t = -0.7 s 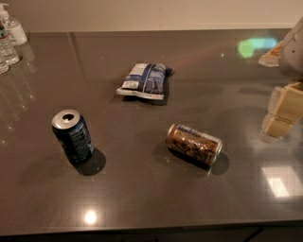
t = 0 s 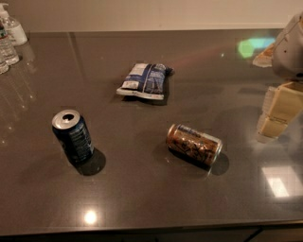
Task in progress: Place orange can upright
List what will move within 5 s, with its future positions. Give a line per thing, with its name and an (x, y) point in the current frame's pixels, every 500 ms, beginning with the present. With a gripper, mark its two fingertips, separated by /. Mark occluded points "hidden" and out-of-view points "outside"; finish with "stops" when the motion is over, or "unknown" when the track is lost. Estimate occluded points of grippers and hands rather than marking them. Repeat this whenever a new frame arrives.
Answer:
orange soda can: (194, 144) (194, 144) (194, 144) (194, 144) (194, 144) (194, 144) (194, 144) (195, 142) (196, 136) (196, 128) (195, 120)
robot gripper: (263, 139)/(255, 62) (241, 152)/(241, 79) (219, 165)/(227, 96) (203, 169)/(215, 104) (187, 174)/(203, 113) (177, 174)/(195, 121) (179, 164)/(192, 129) (181, 155)/(191, 132) (183, 147)/(193, 125) (184, 137)/(192, 116) (184, 127)/(190, 107)

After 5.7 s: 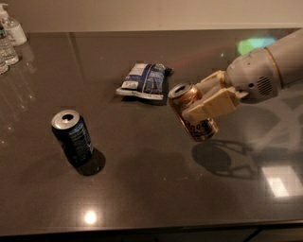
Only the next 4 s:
orange soda can: (193, 112) (198, 113) (202, 116) (199, 120) (196, 124) (192, 125) (191, 125) (192, 126) (197, 130)
robot gripper: (186, 115)/(188, 97) (192, 116)/(193, 98) (198, 121)/(198, 102) (196, 125)/(197, 106) (193, 130)/(195, 110) (190, 131)/(192, 111) (188, 131)/(191, 112) (190, 132)/(192, 112) (198, 150)/(196, 96)

